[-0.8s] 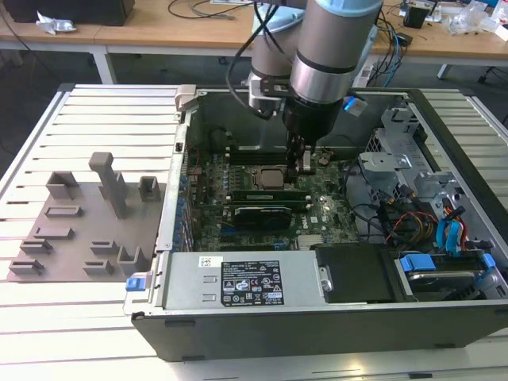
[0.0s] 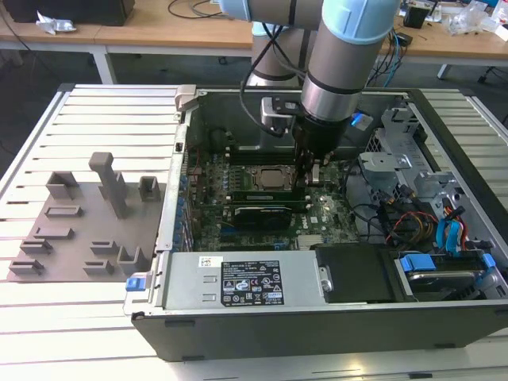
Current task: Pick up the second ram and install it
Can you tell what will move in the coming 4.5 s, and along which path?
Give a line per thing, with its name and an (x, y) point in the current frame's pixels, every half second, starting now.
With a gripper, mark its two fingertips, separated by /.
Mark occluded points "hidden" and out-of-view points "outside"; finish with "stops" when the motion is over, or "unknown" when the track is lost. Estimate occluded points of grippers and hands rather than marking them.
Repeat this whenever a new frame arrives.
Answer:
gripper: (296, 190)/(296, 190) (296, 189)/(296, 189) (282, 188)/(282, 189) (264, 189)/(264, 189) (246, 190)/(246, 190) (244, 192)/(244, 192) (256, 190)/(256, 190) (270, 188)/(270, 189) (272, 174)/(272, 174) (274, 165)/(274, 165)

